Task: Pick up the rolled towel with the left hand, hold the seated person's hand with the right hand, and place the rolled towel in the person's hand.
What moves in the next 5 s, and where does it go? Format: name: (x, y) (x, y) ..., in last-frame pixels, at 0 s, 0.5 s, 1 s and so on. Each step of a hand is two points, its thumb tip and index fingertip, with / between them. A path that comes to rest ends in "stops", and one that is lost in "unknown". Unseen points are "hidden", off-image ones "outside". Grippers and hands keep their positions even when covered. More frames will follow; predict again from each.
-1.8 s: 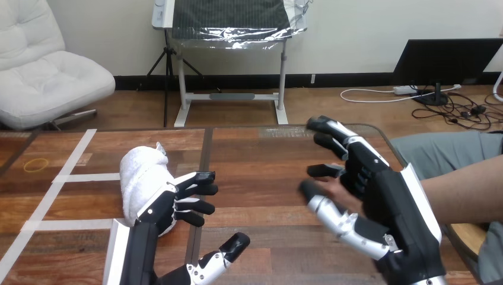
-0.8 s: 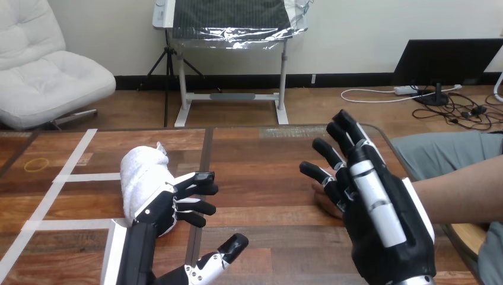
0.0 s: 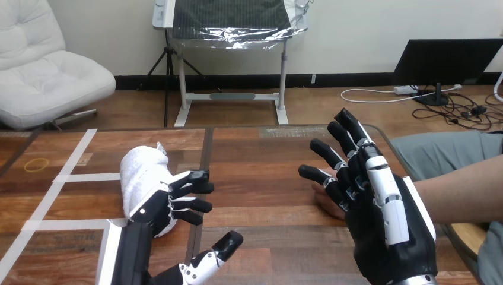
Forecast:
left robot hand: (238, 235)/(207, 175) (224, 228)/(186, 166) (210, 221)/(165, 156) (196, 213)/(144, 147) (187, 202)/(135, 142) (178, 192)/(127, 136) (172, 179)/(116, 130) (173, 165)/(108, 122) (178, 153)/(112, 118) (184, 144)/(119, 123) (190, 135)/(126, 127)
right robot hand: (367, 146)/(340, 113) (363, 149)/(336, 115) (360, 151)/(331, 117) (356, 154)/(326, 119) (355, 152)/(324, 118) (354, 151)/(322, 118) (354, 151)/(322, 117) (354, 154)/(325, 117) (351, 157)/(327, 119) (346, 161)/(326, 121) (340, 164)/(324, 122)

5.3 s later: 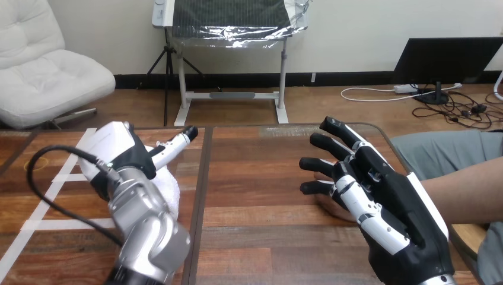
rolled white towel: (150, 191) (146, 190) (140, 190) (140, 193) (141, 194) (141, 194) (143, 194) (146, 193) (148, 193) (152, 190) (155, 190)
left robot hand: (194, 130)/(130, 130) (190, 140)/(124, 142) (184, 147)/(118, 151) (177, 156)/(109, 157) (177, 180)/(110, 173) (176, 196)/(114, 185) (175, 200)/(116, 190) (175, 201)/(118, 194) (174, 201)/(121, 196) (172, 203)/(125, 192) (167, 212)/(131, 191)
right robot hand: (336, 166)/(323, 123) (336, 168)/(321, 126) (340, 167)/(324, 125) (347, 162)/(321, 126) (363, 148)/(320, 117) (369, 140)/(318, 110) (369, 139)/(318, 108) (366, 141)/(320, 109) (362, 143)/(320, 110) (360, 145)/(319, 113) (359, 147)/(316, 117)

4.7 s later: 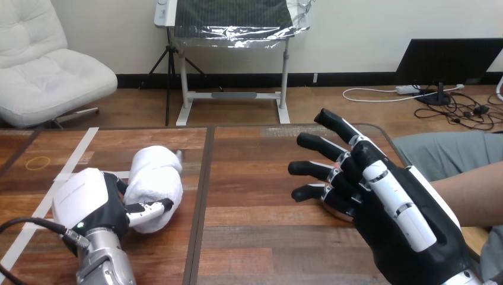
left robot hand: (171, 204)/(128, 190) (164, 217)/(133, 191) (163, 218)/(135, 191) (162, 217)/(137, 191) (160, 207)/(139, 184) (159, 200)/(141, 178) (159, 208)/(142, 186) (163, 233)/(145, 210) (177, 250)/(143, 223) (188, 240)/(134, 207) (196, 218)/(130, 179)
right robot hand: (360, 146)/(318, 115) (358, 148)/(315, 118) (354, 151)/(313, 120) (351, 154)/(312, 122) (351, 155)/(312, 124) (351, 156)/(312, 125) (349, 158)/(310, 127) (350, 163)/(312, 133) (351, 177)/(314, 148) (353, 183)/(316, 154) (357, 180)/(317, 150)
person's hand: (332, 165)/(319, 183) (332, 165)/(319, 183) (333, 165)/(320, 183) (333, 165)/(320, 183) (333, 165)/(320, 183) (333, 165)/(320, 183) (333, 165)/(320, 183) (334, 165)/(319, 184) (324, 170)/(316, 189) (318, 173)/(316, 192) (320, 171)/(315, 190)

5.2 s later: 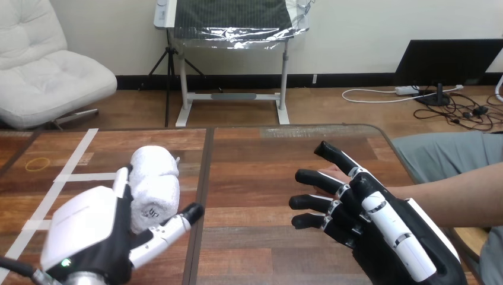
rolled white towel: (152, 191) (151, 191) (150, 191) (150, 191) (150, 191) (150, 191) (150, 191) (153, 191) (156, 190) (160, 186) (162, 183)
left robot hand: (200, 208)/(130, 167) (204, 223)/(136, 179) (198, 204)/(120, 147) (191, 191)/(110, 139) (185, 175)/(104, 131) (183, 159)/(105, 124) (184, 160)/(114, 131) (185, 170)/(122, 148) (187, 180)/(130, 165) (189, 179)/(134, 165) (190, 176)/(138, 163)
right robot hand: (359, 178)/(317, 148) (361, 176)/(320, 146) (353, 178)/(313, 149) (348, 178)/(311, 148) (347, 177)/(311, 145) (342, 181)/(306, 145) (335, 179)/(302, 143) (333, 177)/(301, 140) (333, 174)/(300, 136) (342, 165)/(307, 128) (343, 164)/(307, 128)
person's hand: (320, 170)/(314, 189) (324, 166)/(313, 187) (318, 170)/(312, 188) (317, 171)/(312, 188) (318, 171)/(313, 188) (318, 170)/(313, 188) (323, 171)/(315, 189) (327, 170)/(317, 189) (330, 169)/(319, 188) stops

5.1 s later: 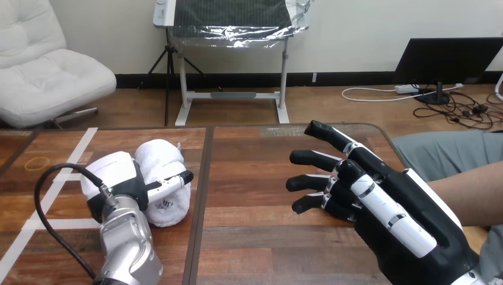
rolled white towel: (163, 183) (164, 182) (166, 182) (169, 183) (169, 183) (169, 183) (170, 184) (172, 186) (176, 187) (181, 187) (197, 196)
left robot hand: (190, 175)/(138, 162) (187, 180)/(143, 165) (185, 184)/(147, 168) (182, 189)/(149, 170) (182, 190)/(151, 171) (182, 191)/(151, 172) (181, 194)/(151, 173) (179, 197)/(152, 174) (178, 208)/(154, 176) (177, 222)/(156, 177) (187, 239)/(177, 188)
right robot hand: (343, 164)/(307, 128) (341, 165)/(307, 129) (337, 170)/(307, 131) (333, 175)/(307, 134) (330, 179)/(305, 135) (328, 183)/(305, 137) (327, 185)/(304, 139) (326, 186)/(304, 140) (325, 187)/(303, 140) stops

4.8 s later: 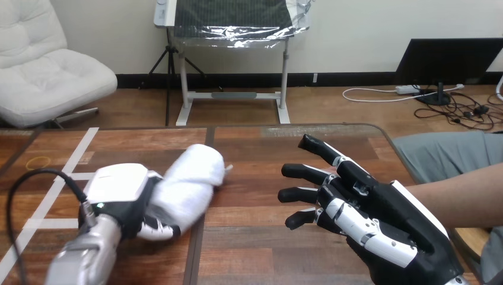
rolled white towel: (186, 189) (215, 207) (225, 222) stops
left robot hand: (178, 231)/(162, 179) (201, 250)/(200, 202) (229, 276)/(237, 226) (223, 262)/(228, 212) (217, 248)/(218, 198) (213, 237)/(211, 187) (216, 240)/(221, 179) (216, 244)/(232, 162) (213, 243)/(236, 149) (215, 248)/(247, 148) (215, 255)/(258, 159)
right robot hand: (322, 189)/(301, 141) (322, 189)/(300, 142) (322, 190)/(300, 143) (322, 190)/(300, 143) (321, 190)/(299, 143) (321, 190)/(299, 142) (320, 190)/(299, 142) (318, 192)/(299, 143) (313, 196)/(296, 145) (310, 198)/(290, 148) (310, 198)/(289, 149)

